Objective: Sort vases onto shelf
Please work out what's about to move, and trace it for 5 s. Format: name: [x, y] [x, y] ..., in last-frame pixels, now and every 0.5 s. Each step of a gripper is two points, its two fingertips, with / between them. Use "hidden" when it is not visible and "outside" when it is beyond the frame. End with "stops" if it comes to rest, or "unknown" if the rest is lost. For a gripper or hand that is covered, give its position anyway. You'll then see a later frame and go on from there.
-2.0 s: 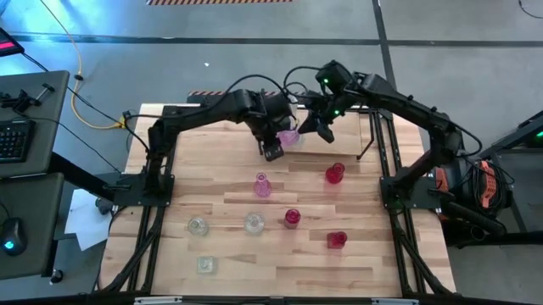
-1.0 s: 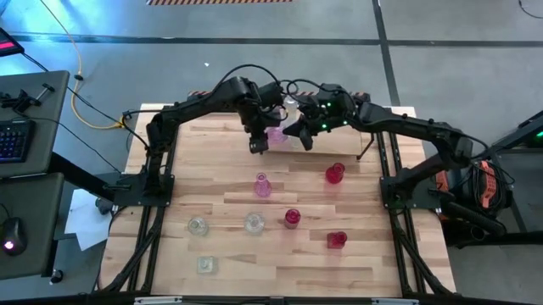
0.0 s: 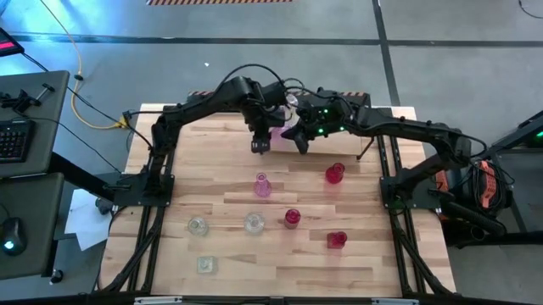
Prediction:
pink teardrop glass vase: [274, 132] [279, 140] [283, 157] [277, 157] [251, 144] [229, 139] [226, 164] [227, 168] [219, 166] [211, 170] [210, 181]
robot's left gripper: [267, 137]/[267, 143] [267, 139]/[267, 145] [273, 157]/[272, 163] [272, 157]/[272, 163] [246, 134]/[245, 140] [219, 150]/[220, 155] [216, 173]/[216, 178] [219, 173]/[220, 178] [211, 169]/[212, 173] [191, 174]/[192, 178] [194, 185]/[195, 189]
robot's right gripper: [282, 134]/[282, 134] [300, 132]/[300, 132] [301, 152]/[301, 152] [290, 163]/[290, 163] [280, 157]/[280, 157] [274, 154]/[274, 154] [249, 165]/[249, 165] [260, 171]/[260, 171] [267, 172]/[267, 172] stops

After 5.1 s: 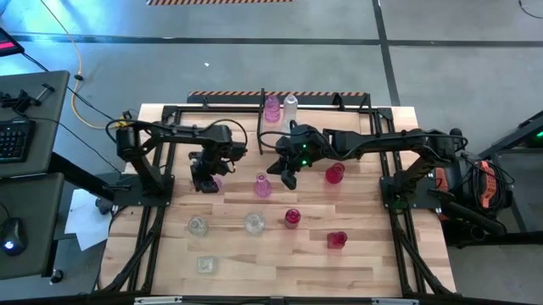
pink teardrop glass vase: [210, 184] [207, 192] [212, 193] [216, 195] [220, 198] stops
robot's left gripper: [194, 186]/[196, 191] [196, 194]/[198, 199] [201, 191]/[203, 197] [207, 189]/[209, 195] [212, 188]/[214, 196] [219, 174]/[222, 183] [212, 144]/[218, 150] [210, 142]/[216, 148] [206, 135]/[212, 142] [184, 123]/[191, 129] [177, 118]/[184, 124]
robot's right gripper: [268, 173]/[268, 173] [270, 173]/[270, 173] [272, 170]/[272, 170] [272, 171]/[272, 171] [272, 171]/[272, 171] [272, 170]/[272, 170] [271, 171]/[272, 166] [267, 168]/[269, 161] [265, 167]/[267, 158] [263, 172]/[265, 164] [259, 177]/[262, 169]

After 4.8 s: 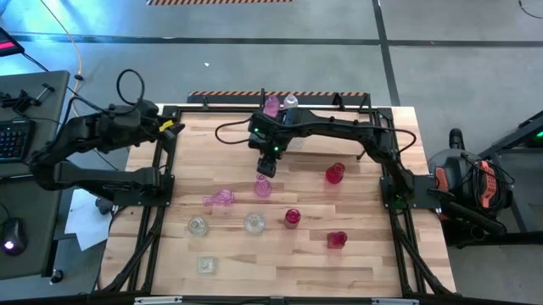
pink flared glass vase: [263, 186] [263, 186] [263, 186] [263, 186] [263, 186] [266, 180] [273, 162] [277, 144] [275, 136] [274, 133] [274, 131]
robot's right gripper: [261, 173]/[263, 165] [260, 177]/[263, 170] [262, 175]/[264, 170] [262, 179]/[264, 175] [263, 179]/[263, 178] [268, 172]/[268, 172] [274, 156]/[274, 156] [277, 139]/[277, 139] [277, 128]/[277, 128] [277, 126]/[277, 125] [277, 123]/[277, 122]

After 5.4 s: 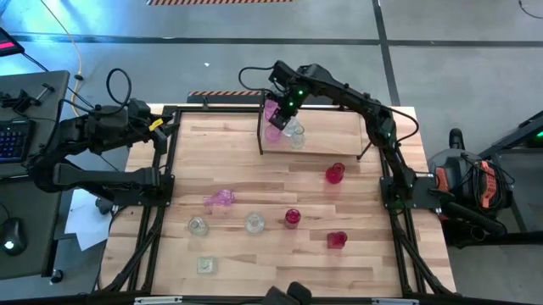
robot's right gripper: [277, 123]/[277, 122] [277, 122]/[279, 119] [276, 120]/[278, 117] [273, 119]/[275, 115] [271, 113]/[273, 109] [275, 128]/[275, 127] [279, 132]/[279, 132] [275, 133]/[275, 133] [273, 128]/[273, 128] [272, 125]/[272, 125] [270, 124]/[270, 124]

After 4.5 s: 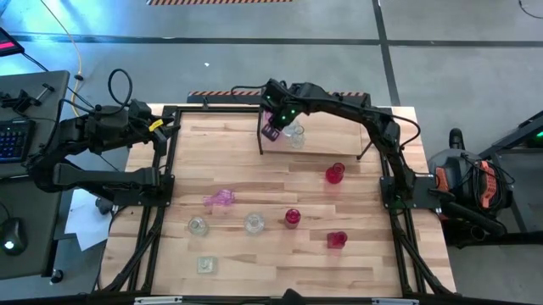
robot's left gripper: [175, 119]/[181, 126] [176, 120]/[182, 127] [176, 121]/[182, 127] [177, 123]/[183, 130] [179, 127]/[184, 134] [185, 138]/[189, 145] [199, 166]/[202, 175] [206, 180]/[210, 188] [212, 196]/[215, 206] [209, 197]/[212, 208] [216, 196]/[217, 202]
robot's right gripper: [272, 125]/[272, 125] [270, 124]/[270, 124] [270, 123]/[270, 123] [268, 121]/[268, 121] [254, 121]/[254, 121] [238, 145]/[239, 143] [256, 141]/[257, 137] [271, 119]/[272, 114] [282, 114]/[283, 109] stops

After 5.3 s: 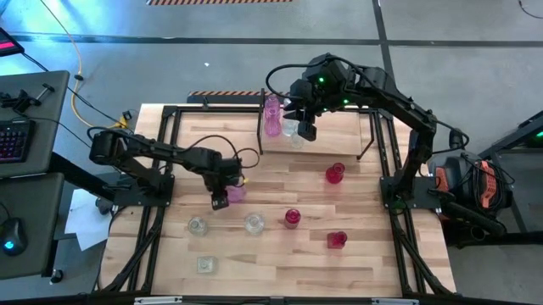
pink teardrop glass vase: [231, 195] [246, 182] [241, 182] [236, 173] [232, 171] [238, 178] [233, 183] [216, 185] [199, 187] [197, 190] [204, 194]
robot's left gripper: [223, 196]/[223, 200] [238, 186]/[239, 190] [229, 185]/[230, 189] [228, 181]/[230, 185] [221, 177]/[223, 181] [230, 186]/[231, 189] [232, 197]/[234, 200] [206, 191]/[207, 195] [181, 184]/[182, 189] [182, 186]/[183, 191] [201, 179]/[203, 186]
robot's right gripper: [284, 118]/[285, 112] [285, 122]/[285, 116] [275, 147]/[275, 142] [264, 167]/[264, 165] [250, 161]/[251, 160] [253, 165]/[253, 165] [257, 176]/[257, 176] stops

